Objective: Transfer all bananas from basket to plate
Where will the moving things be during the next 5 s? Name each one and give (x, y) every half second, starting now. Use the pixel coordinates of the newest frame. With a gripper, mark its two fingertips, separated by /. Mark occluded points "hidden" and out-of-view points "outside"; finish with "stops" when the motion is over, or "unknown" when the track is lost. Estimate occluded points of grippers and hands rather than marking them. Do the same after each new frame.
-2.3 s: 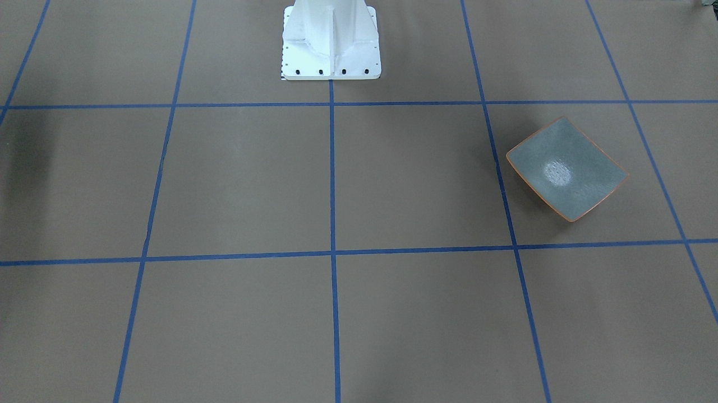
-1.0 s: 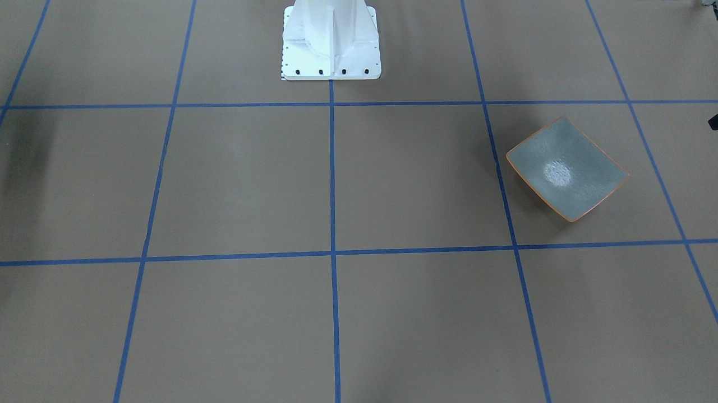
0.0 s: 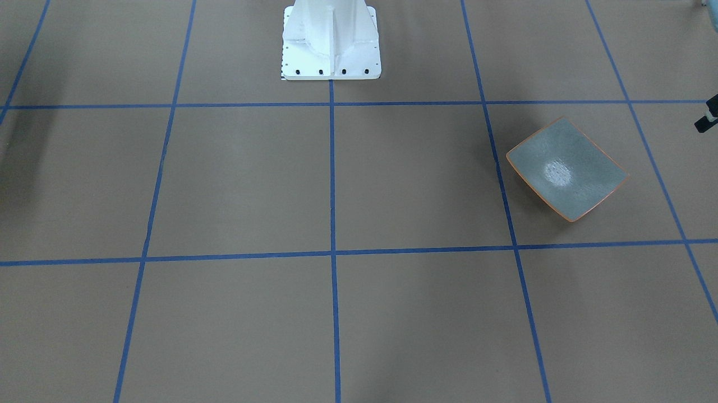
robot's left gripper: outside/(701, 130) outside/(696, 130) outside/(696, 130) outside/(694, 129) outside/(694, 129) outside/(694, 128) outside/(694, 127) outside/(692, 126) outside/(689, 129) (685, 173)/(645, 164) (572, 204)/(533, 196)
robot's right gripper: outside outside outside outside outside outside outside outside outside outside (144, 202)/(125, 207)

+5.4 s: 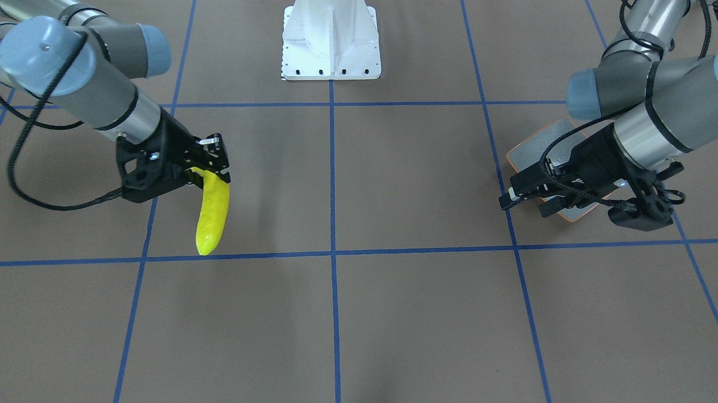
slender yellow banana: (212, 209) (277, 188) (326, 173) (340, 173) (355, 172) (366, 172) (366, 173) (366, 175) (416, 175) (469, 175) (522, 176)
robot's left gripper: (540, 212)/(503, 204) (499, 205)/(463, 196) (444, 195)/(409, 183) (406, 195)/(373, 177) (384, 186)/(353, 167) (381, 184)/(353, 168) (382, 184)/(355, 167) (376, 180)/(353, 165) (369, 176)/(356, 167) (394, 177)/(382, 169) (511, 180)/(502, 174)
robot's right gripper: (229, 179)/(210, 186) (300, 155)/(282, 164) (347, 147)/(329, 157) (369, 143)/(352, 153) (376, 140)/(358, 151) (375, 145)/(357, 156) (373, 148)/(355, 159) (375, 147)/(357, 158) (378, 142)/(355, 156) (331, 128)/(291, 155) (270, 150)/(228, 171)

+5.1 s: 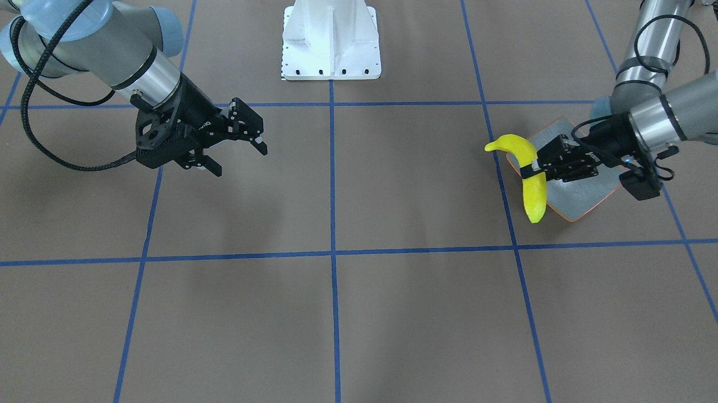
slender yellow banana: (530, 176) (567, 174) (588, 173) (576, 169) (563, 166) stops
robot's left gripper: (527, 181)/(518, 175) (589, 181)/(581, 177) (593, 181)/(586, 177) (592, 182)/(584, 178) (595, 181)/(581, 174) (594, 180)/(580, 172) (596, 180)/(581, 170) (635, 207)/(618, 196) (690, 241)/(669, 234) outside/(710, 246) outside/(707, 244)
robot's right gripper: (265, 153)/(224, 172) (254, 161)/(212, 178) (252, 163)/(211, 179) (251, 164)/(210, 179) (251, 164)/(210, 179) (242, 169)/(201, 183) (191, 192)/(148, 201) (69, 215)/(23, 218) outside outside outside

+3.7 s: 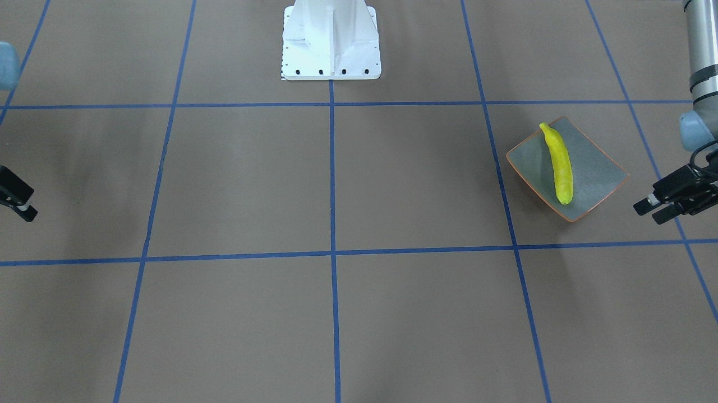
robot's left gripper: (651, 219)/(634, 210) (707, 248)/(683, 240) outside/(711, 246) outside/(706, 242) outside/(707, 239) outside/(688, 233) (703, 238)/(670, 229) stops
robot's right gripper: (34, 217)/outside outside outside outside outside outside outside outside outside outside outside

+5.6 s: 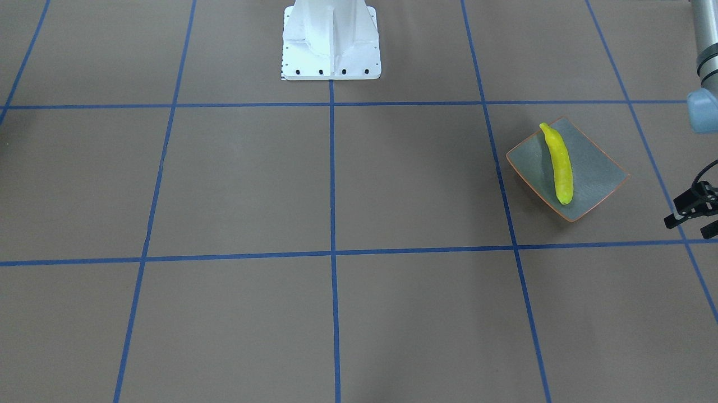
thick yellow banana: hidden hidden hidden hidden (241, 184) (252, 177) (265, 168) (278, 159) (284, 155) (285, 154) (361, 167)
robot's left gripper: (702, 235)/(667, 225) (671, 231)/(642, 225) (606, 226)/(573, 219) (525, 224)/(489, 216) (427, 214)/(389, 206) (353, 179)/(317, 172) (317, 161)/(281, 153) (312, 157)/(277, 150) (303, 154)/(272, 148) (290, 152)/(274, 149) (297, 150)/(281, 146)
robot's right gripper: outside outside (4, 203)/outside (193, 201)/(175, 200) (247, 171)/(229, 171) (273, 147)/(256, 149) (286, 137)/(269, 141) (292, 131)/(275, 136) (295, 128)/(278, 134) (295, 127)/(276, 134) (276, 112)/(243, 130)

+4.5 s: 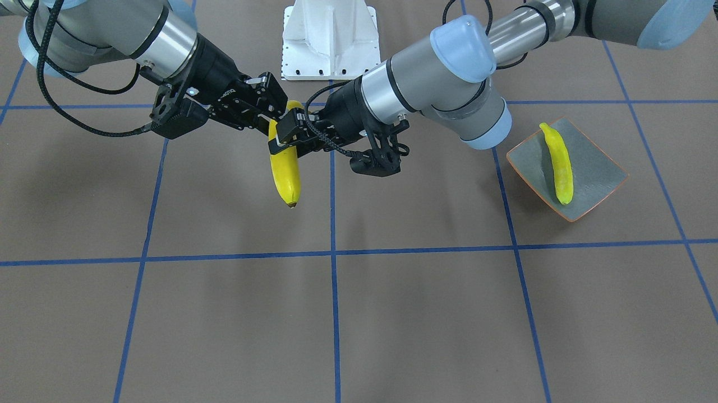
thick yellow banana: (285, 154) (362, 167) (438, 179) (525, 186) (582, 180) (625, 174) (616, 171) (608, 168) (597, 167) (585, 168) (574, 169)
robot's left gripper: (290, 152)/(274, 149) (297, 150)/(281, 146) (417, 173)/(405, 171) (549, 197)/(539, 196) (614, 192)/(602, 191) (629, 169)/(617, 171) (620, 168)/(607, 170) (611, 168)/(597, 170) (612, 168)/(588, 171) (610, 162)/(577, 163) (597, 169)/(564, 171)
robot's right gripper: (295, 127)/(276, 134) (275, 112)/(242, 130) (222, 136)/(192, 149) (192, 166)/(162, 174) (155, 194)/(123, 200) (152, 197)/(120, 202) (151, 198)/(119, 203) (150, 198)/(118, 203) (150, 196)/(118, 201) (144, 195)/(112, 201) (65, 192)/(33, 198)

